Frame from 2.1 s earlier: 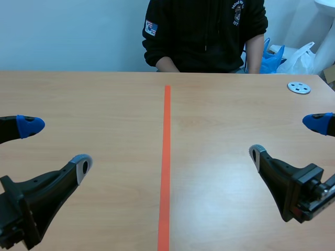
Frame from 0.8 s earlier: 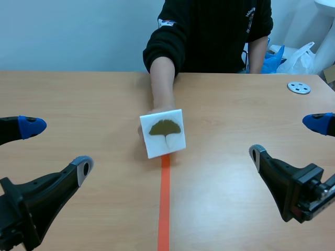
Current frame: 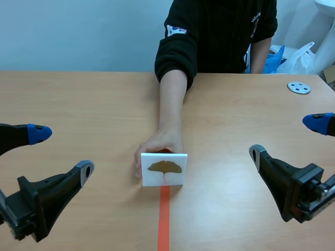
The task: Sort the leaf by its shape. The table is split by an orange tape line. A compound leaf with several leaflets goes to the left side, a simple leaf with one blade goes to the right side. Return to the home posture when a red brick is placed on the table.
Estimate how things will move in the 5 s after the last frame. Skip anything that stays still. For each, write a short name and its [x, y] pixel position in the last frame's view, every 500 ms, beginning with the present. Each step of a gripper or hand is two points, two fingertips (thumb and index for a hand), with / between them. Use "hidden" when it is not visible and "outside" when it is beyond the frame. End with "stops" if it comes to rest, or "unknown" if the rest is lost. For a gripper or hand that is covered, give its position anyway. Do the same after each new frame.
white card with ginkgo leaf: [164, 169] [164, 169] [164, 169] [164, 170] [164, 168] [142, 142] [76, 104] [42, 114] [41, 126] [41, 130] [41, 130]
tall white card with grass sprig: hidden hidden hidden hidden hidden [250, 68] [221, 76] hidden hidden hidden hidden
hand on the left: [177, 165]/[138, 177] [178, 72]/[168, 73] [174, 73]/[168, 80] [177, 75]/[170, 83] [177, 75]/[170, 83] [176, 74]/[171, 83] outside outside outside outside outside
hand on the right: outside outside [289, 76]/[297, 77] outside [284, 67]/[288, 68] [263, 61]/[263, 67] [229, 74]/[232, 79] outside outside outside outside
robot's left gripper: [46, 133]/[84, 160] [88, 147]/[118, 175] [133, 155]/[160, 183] [156, 155]/[182, 183] [165, 163]/[166, 164] [155, 122]/[155, 122] [67, 86]/[68, 86] [39, 98]/[39, 98] [33, 116]/[37, 115] [12, 105]/[48, 101] [19, 85]/[58, 91]

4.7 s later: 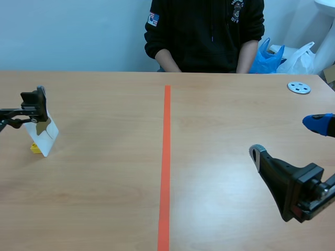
tall white card with grass sprig: hidden hidden [215, 78] [163, 97] [161, 148] [161, 148] [161, 148] [161, 148] [161, 148] [158, 150] [204, 128]
hand on the left: outside outside [200, 75]/[194, 81] [181, 107]/[154, 127] [181, 159]/[144, 162] [176, 120]/[152, 123] [171, 81]/[161, 85] [175, 73]/[168, 79] [176, 73]/[170, 80] [176, 73]/[170, 80] [181, 73]/[174, 80]
hand on the right: outside outside [233, 75]/[236, 81] outside outside outside [286, 71]/[294, 74] [261, 76]/[268, 79] outside outside outside
robot's left gripper: outside/[37, 87] [40, 81]/[80, 92] [63, 124]/[103, 142] [72, 139]/[112, 163] stops
robot's right gripper: [256, 152]/[304, 126] [256, 153]/[304, 126] [256, 153]/[304, 126] [255, 157]/[303, 130] [255, 157]/[303, 130] [255, 160]/[302, 133] [237, 163]/[277, 136] [186, 167]/[218, 143] [149, 168]/[175, 146] [151, 166]/[161, 155] [153, 159]/[155, 157]

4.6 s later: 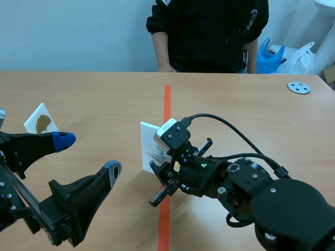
tall white card with grass sprig: [158, 150] [215, 122] [273, 94] [300, 99] [300, 112] [297, 121] stops
small white card with round leaf: hidden hidden hidden hidden hidden hidden hidden hidden [196, 59] [183, 99] [166, 148]
hand on the left: [176, 73]/[170, 81] [182, 73]/[175, 80] [188, 73]/[181, 80] [188, 74]/[182, 81] [188, 74]/[182, 81] outside outside outside [193, 61]/[193, 68] [186, 99]/[175, 105] [178, 147]/[152, 152]
robot's right gripper: [152, 164]/[160, 157] [153, 151]/[155, 150] [233, 104]/[236, 103] [291, 114]/[293, 114] [291, 115]/[293, 116] [285, 120]/[299, 122] [275, 93]/[316, 96] [280, 85]/[328, 76] [252, 133]/[301, 115] [246, 140]/[293, 122] [246, 140]/[293, 122]

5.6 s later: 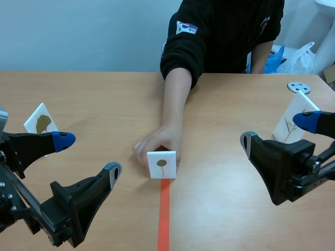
small white card with round leaf: [162, 165] [162, 165] [162, 165] [162, 165] [162, 165] [163, 166] [161, 168] [164, 159] [103, 129] [71, 135] [59, 143]
hand on the left: [176, 163]/[149, 168] [186, 75]/[171, 84] [181, 75]/[171, 84] stops
robot's left gripper: [71, 139]/[112, 162] [77, 140]/[114, 164] [120, 148]/[148, 178] [150, 141]/[173, 172] [164, 156]/[183, 181] [166, 157]/[171, 163] [161, 167]/[162, 169] [165, 159]/[165, 160] [104, 124]/[104, 124] [68, 136]/[69, 137] [56, 148]/[57, 148]

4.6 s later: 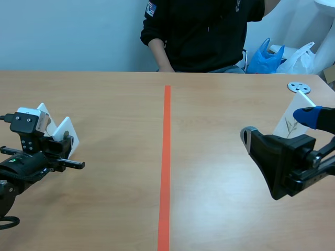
small white card with round leaf: [65, 138] [58, 144] [51, 150] stops
small white card with fern-like leaf: hidden hidden hidden hidden hidden hidden hidden [164, 120] [163, 164] stops
hand on the left: [176, 75]/[170, 84] [178, 75]/[171, 84] [181, 75]/[173, 84] [181, 75]/[173, 84] outside outside outside [168, 108]/[156, 134] [174, 152]/[148, 163] [174, 148]/[151, 163] [172, 114]/[157, 125]
hand on the right: outside outside outside [284, 75]/[291, 75] [272, 77]/[281, 79] [241, 76]/[244, 82] outside outside outside outside outside
robot's left gripper: [66, 137]/[66, 137] [56, 149]/[57, 149] [32, 148]/[56, 146] [4, 121]/[43, 118] [23, 81]/[73, 90] [35, 111]/[84, 124] [36, 115]/[85, 129] [36, 115]/[85, 129] [39, 115]/[87, 130] stops
robot's right gripper: [246, 136]/[293, 118] [246, 135]/[293, 118] [246, 135]/[293, 118] [246, 135]/[293, 118] [246, 135]/[293, 118] [244, 141]/[291, 123] [244, 141]/[291, 123] [244, 140]/[291, 122] [244, 143]/[291, 125] [218, 160]/[260, 133] [186, 177]/[218, 146]

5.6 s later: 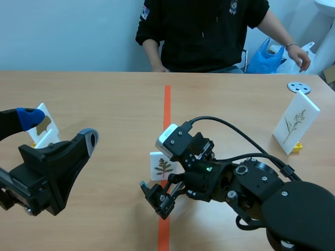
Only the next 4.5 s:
small white card with fern-like leaf: [164, 166] [159, 167] [156, 154] [206, 132] [262, 120] [286, 145] [287, 145] [288, 150] [288, 150] hidden
hand on the left: [170, 73]/[163, 79] [174, 72]/[169, 79] [182, 70]/[177, 74] [181, 71]/[176, 75] [179, 73]/[173, 78] [178, 73]/[172, 78] outside outside outside outside
hand on the right: [300, 66]/[302, 72] [259, 66]/[264, 68] [252, 73]/[257, 74] [268, 69]/[274, 68] [274, 65]/[281, 63] [236, 73]/[242, 77] outside outside outside outside
robot's right gripper: [144, 184]/[172, 153] [153, 179]/[162, 169] [154, 173]/[156, 171] [183, 130]/[186, 128] [265, 122]/[268, 121] [282, 150]/[285, 150] [289, 152]/[292, 152] [278, 154]/[307, 154] [290, 115]/outside [254, 121]/[307, 98]

